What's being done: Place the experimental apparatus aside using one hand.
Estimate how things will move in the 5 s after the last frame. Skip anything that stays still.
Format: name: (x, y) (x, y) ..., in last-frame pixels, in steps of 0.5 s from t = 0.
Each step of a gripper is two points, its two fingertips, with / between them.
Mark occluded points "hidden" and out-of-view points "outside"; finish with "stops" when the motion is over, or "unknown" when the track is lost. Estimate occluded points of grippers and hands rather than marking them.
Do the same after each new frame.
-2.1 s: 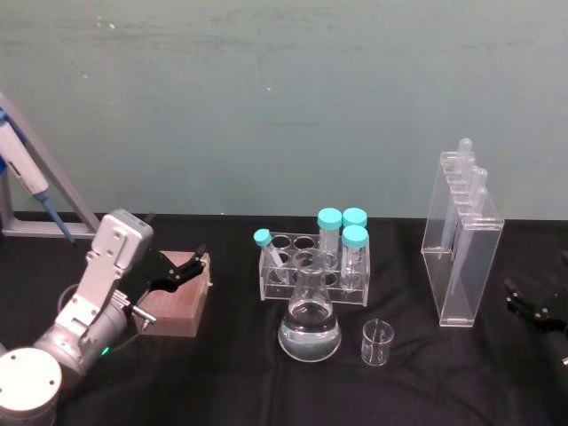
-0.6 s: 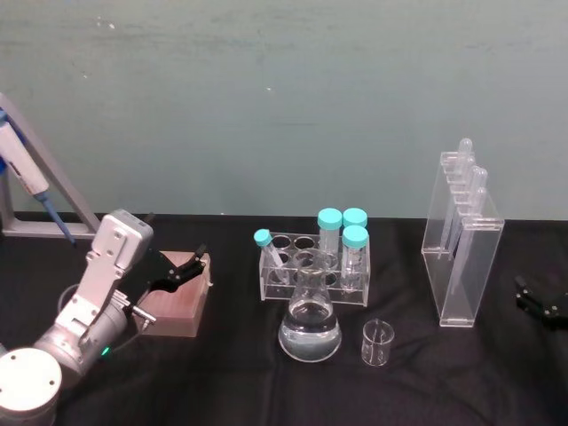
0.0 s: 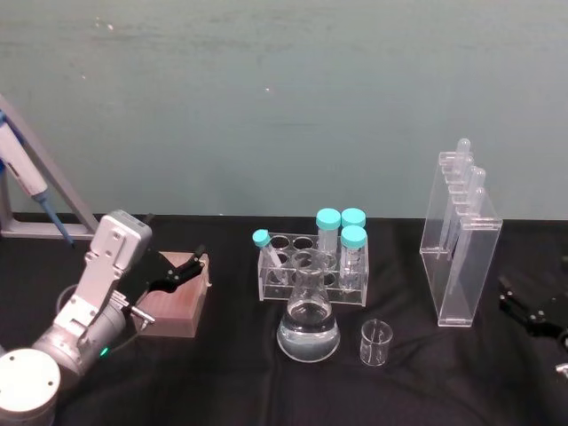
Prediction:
robot's right gripper: (507, 284)/(566, 265) (472, 280)/(533, 261) (448, 259)/(509, 240) (456, 238)/(520, 225) (457, 226)/(522, 216) (453, 219)/(516, 212) (449, 215)/(510, 209) (447, 210)/(508, 204) (444, 209)/(504, 202) (443, 208)/(502, 202) (439, 206)/(498, 200)

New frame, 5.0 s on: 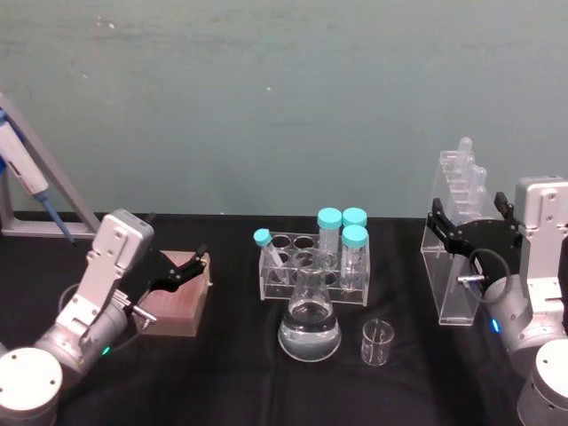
clear acrylic rack with droppers: (460, 234) (459, 233) (459, 233) (459, 233) (458, 233) (456, 233) (454, 233) (456, 233) (460, 233) (465, 231) (474, 228)
robot's right gripper: (439, 206)/(498, 200) (437, 204)/(495, 197) (437, 204)/(496, 198) (437, 204)/(496, 198) (438, 204)/(495, 198) (448, 202)/(484, 198) (448, 202)/(484, 198) (452, 203)/(488, 199) (455, 200)/(492, 196) (460, 197)/(496, 193) (470, 193)/(507, 189)

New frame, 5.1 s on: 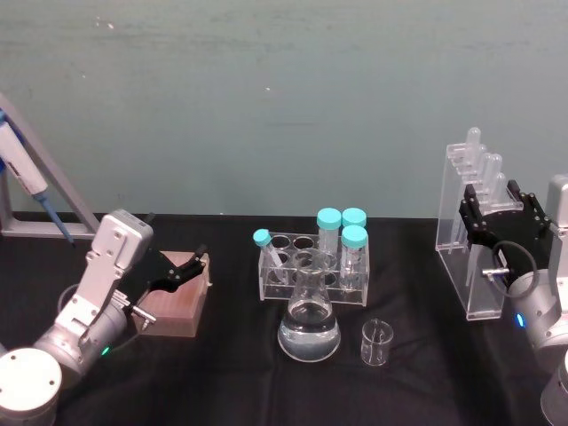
clear acrylic rack with droppers: (477, 227) (493, 225) (512, 223) (532, 223) (549, 222) (559, 222) (564, 222) (566, 224) (566, 226) stops
robot's right gripper: (472, 192)/(509, 188) (490, 191)/(527, 187) (513, 189)/(551, 186) (537, 189)/outside (559, 189)/outside outside outside outside outside outside outside

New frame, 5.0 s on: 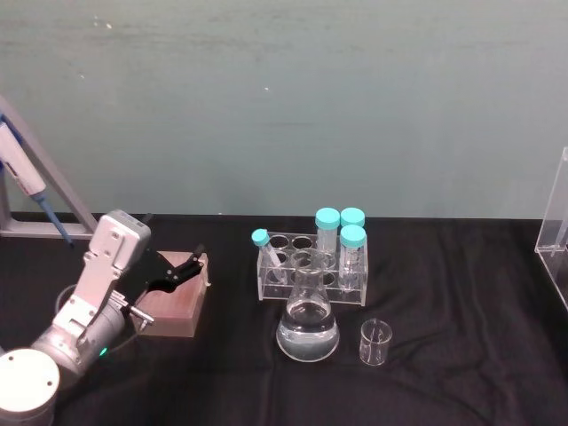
robot's right gripper: outside outside outside outside outside outside outside outside outside outside (564, 187)/outside

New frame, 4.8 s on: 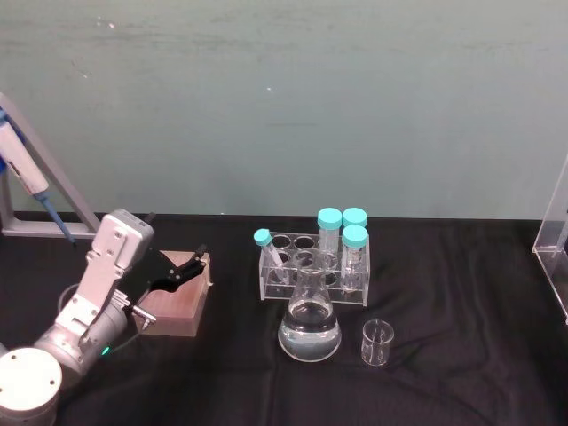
robot's right gripper: outside (511, 196)/outside (442, 227)/(492, 196) (413, 261)/(452, 228) (393, 293)/(426, 254) (380, 315)/(408, 272) (368, 328)/(393, 284) (362, 337)/(385, 292) (361, 343)/(384, 300) (357, 348)/(379, 304) (354, 353)/(375, 309)

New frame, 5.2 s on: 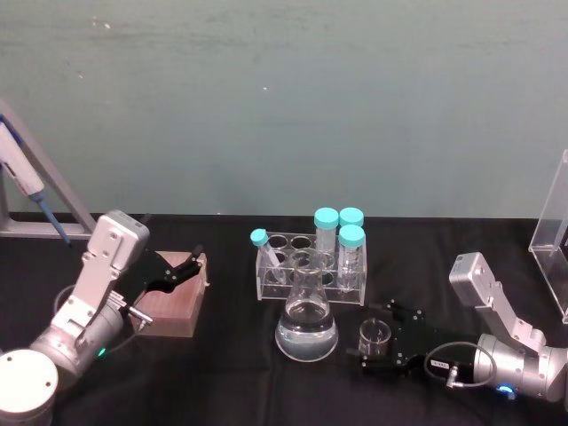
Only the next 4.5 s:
small glass beaker: (376, 343) (376, 343) (376, 343) (375, 342) (374, 339) (380, 328) (390, 312) (414, 279) (443, 248) (463, 244)
robot's right gripper: (354, 354)/(375, 310) (354, 353)/(375, 310) (354, 353)/(376, 310) (354, 352)/(375, 311) (358, 343)/(370, 319) (359, 341)/(369, 321) (368, 321)/(380, 302) (393, 277)/(408, 261) (426, 238)/(446, 226) (448, 235)/(470, 228)

